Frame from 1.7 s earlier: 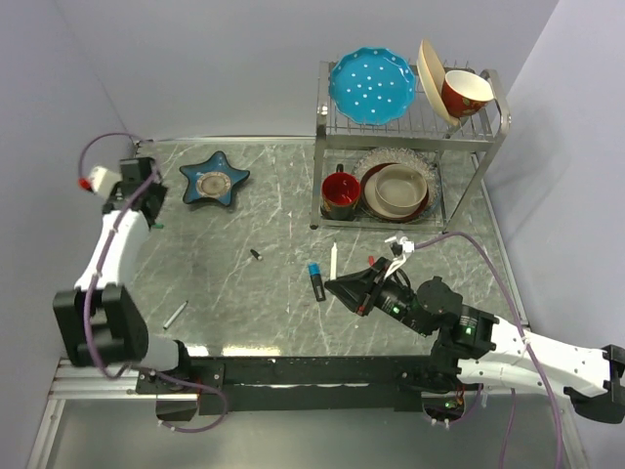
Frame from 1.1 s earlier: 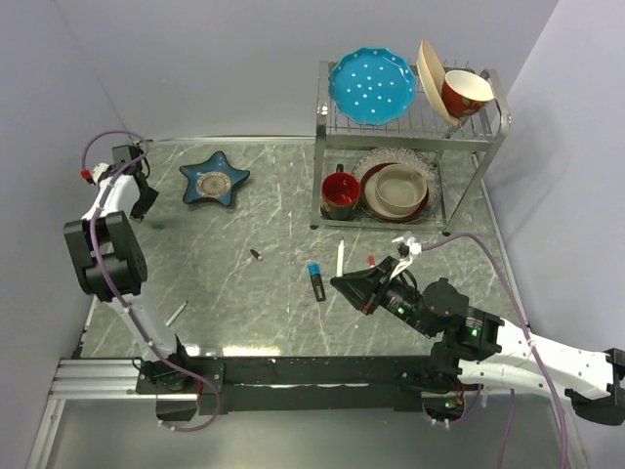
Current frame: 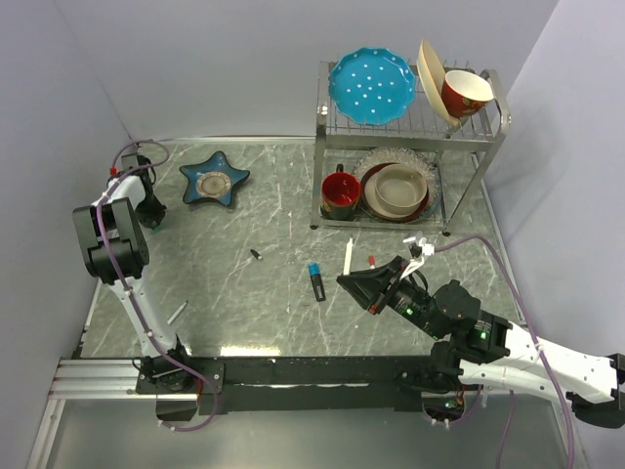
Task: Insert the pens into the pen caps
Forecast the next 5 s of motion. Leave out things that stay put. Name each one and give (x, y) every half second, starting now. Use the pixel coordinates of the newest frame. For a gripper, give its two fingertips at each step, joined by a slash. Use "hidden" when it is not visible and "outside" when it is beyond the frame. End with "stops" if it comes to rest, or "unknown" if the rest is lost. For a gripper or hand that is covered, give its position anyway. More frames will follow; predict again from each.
white marker with green tip: (348, 259) (351, 260) (355, 261) (360, 261) (365, 262) (370, 263) (374, 264) stops
robot's left gripper: (151, 228)/(156, 224) (148, 239)/(160, 233) (148, 242)/(165, 237) (147, 240)/(164, 236) (150, 236)/(164, 234) (153, 240)/(167, 238) (157, 243)/(169, 241) (153, 243)/(165, 240) (151, 243)/(162, 239) (148, 244)/(161, 238) (146, 244)/(162, 233)
robot's right gripper: (338, 276)/(340, 274) (341, 277)/(343, 275) (343, 278)/(345, 276) (349, 279)/(351, 277) (355, 279)/(357, 277) (357, 280)/(358, 278) (360, 281)/(362, 279) stops

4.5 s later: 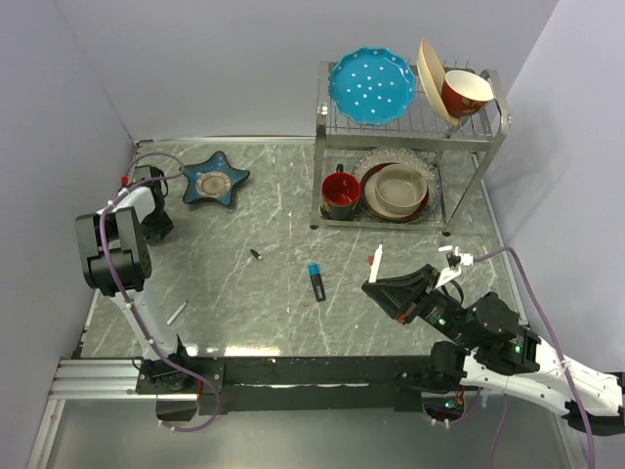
green pen cap: (155, 238) (154, 238) (151, 240) hidden hidden hidden (291, 241) (288, 245) stops
white marker with green tip: (376, 266) (376, 266) (376, 266) (367, 268) (358, 271) (329, 275) (295, 279) (291, 275) stops
robot's left gripper: (148, 244)/(161, 238) (146, 244)/(162, 233) (151, 244)/(159, 235) (154, 242)/(154, 241) (188, 255)/(188, 255) (282, 247)/(282, 247) (291, 240)/(291, 240) (288, 242)/(288, 242) (288, 250)/(288, 250) (288, 254)/(290, 256) (287, 256)/(293, 262)
robot's right gripper: (363, 283)/(364, 282) (363, 283)/(364, 282) (363, 283)/(364, 282) (364, 284)/(365, 282) (353, 288)/(355, 286) (312, 298)/(314, 297) (294, 297)/(296, 296) (289, 294)/(291, 292) stops

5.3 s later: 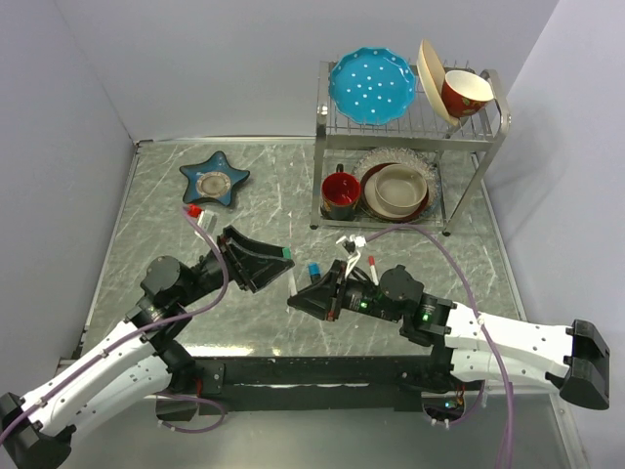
green pen cap: (286, 254) (285, 264) (282, 266) (270, 257) (268, 256) (282, 251) (303, 256) (296, 260) (304, 264) stops
white marker with green tip: (291, 279) (290, 287) (288, 288) (280, 275) (277, 275) (290, 275) (305, 280) (299, 281) (309, 282) stops
robot's left gripper: (288, 250)/(293, 260) (293, 250)/(294, 252) (291, 255)/(291, 255) (277, 247)/(277, 247) (272, 246)/(272, 246) (276, 224)/(276, 224) (307, 243)/(308, 243) (296, 255)/(298, 254) (279, 257)/(295, 251) (196, 263)/(213, 245) (162, 309)/(164, 290)
robot's right gripper: (289, 299)/(290, 298) (289, 307)/(290, 305) (288, 305)/(288, 302) (287, 289)/(288, 286) (277, 289)/(278, 286) (282, 270)/(283, 267) (325, 280)/(336, 267) (338, 279)/(353, 271) (341, 279)/(357, 271) (342, 281)/(357, 272) (344, 283)/(359, 273)

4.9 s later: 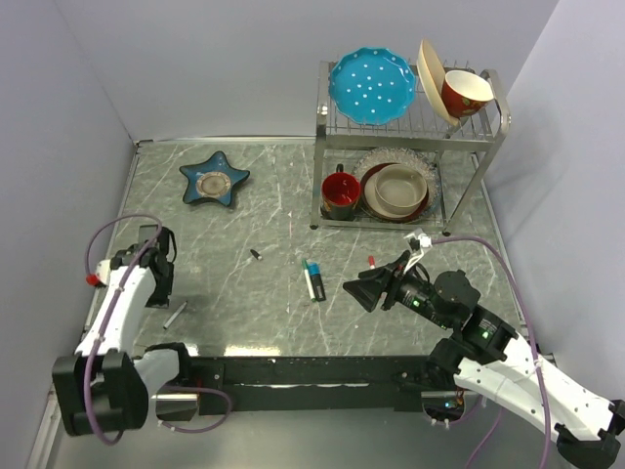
thin white pen with black tip: (176, 314) (176, 315) (181, 312) (229, 302) (259, 295) (260, 297) (262, 292) hidden hidden hidden (311, 270)
robot's left gripper: (161, 304)/(164, 283) (175, 328)/(175, 311) (177, 316)/(177, 311) (230, 304)/(230, 304) (260, 299)/(264, 290) (257, 276)/(274, 263) (267, 247)/(282, 262) (257, 280)/(262, 295) (259, 285)/(262, 297) (266, 293)/(266, 293) (306, 266)/(306, 266)
robot's right gripper: (344, 283)/(358, 274) (343, 283)/(358, 274) (343, 283)/(358, 273) (344, 284)/(358, 274) (347, 285)/(361, 275) (350, 286)/(364, 276) (355, 287)/(368, 277) (364, 285)/(378, 275) (366, 284)/(379, 275) (366, 284)/(379, 276) (349, 288)/(359, 277)

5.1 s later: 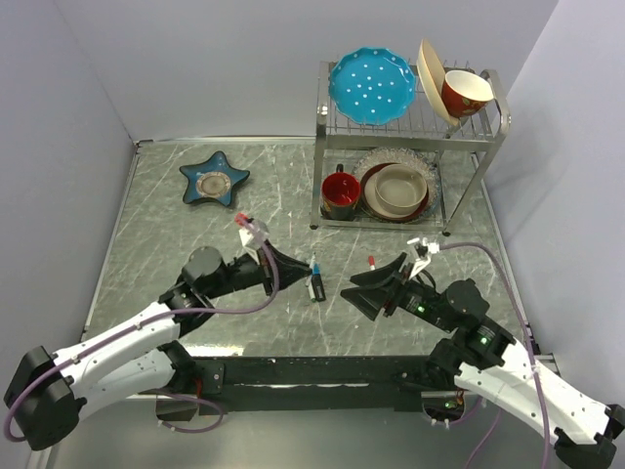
thin white pen with black tip: (311, 270) (298, 265) (291, 266) (293, 265) (305, 263) (351, 262) (384, 263) (390, 262) (393, 260) (392, 260) (378, 264)
black pen cap with white end: hidden hidden hidden hidden hidden hidden hidden hidden hidden (251, 256) (265, 252)
robot's left gripper: (311, 268)/(311, 268) (296, 263)/(296, 263) (291, 265)/(291, 265) (293, 266)/(293, 266) (289, 251)/(299, 271) (270, 230)/(284, 259) (262, 241)/(261, 263) (261, 246)/(258, 265) (256, 248)/(254, 260) (256, 253)/(256, 255) (264, 255)/(264, 258)
robot's right gripper: (341, 290)/(350, 277) (310, 292)/(317, 279) (292, 287)/(298, 273) (287, 278)/(290, 272) (298, 270)/(298, 270) (348, 269)/(348, 268) (371, 272)/(372, 271) (379, 270)/(380, 269) (383, 267)/(384, 266) (381, 267)/(382, 266) (376, 267)/(377, 266)

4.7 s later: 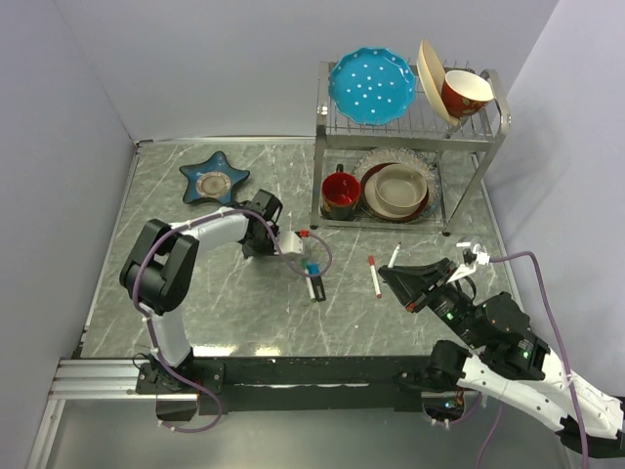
thin white pen with black tip: (392, 260) (370, 266) (336, 275) (303, 279) (294, 278) (291, 278) (288, 276) (286, 279) stops
black pen cap with white end: (251, 256) (273, 250) (285, 244) (280, 241) (280, 243) (280, 246) (280, 249) (281, 253) stops
robot's left gripper: (257, 253)/(256, 255) (272, 247)/(272, 249) (288, 244)/(289, 246) (283, 240)/(283, 241) (283, 245)/(283, 246) (281, 247)/(281, 248) (283, 250)/(283, 251) (283, 254)/(284, 255) stops
robot's right gripper: (380, 267)/(381, 266) (373, 268)/(373, 268) (332, 283)/(332, 282) (296, 292)/(297, 291) (289, 290)/(289, 289) (287, 291)/(288, 290) (285, 291)/(286, 290) stops

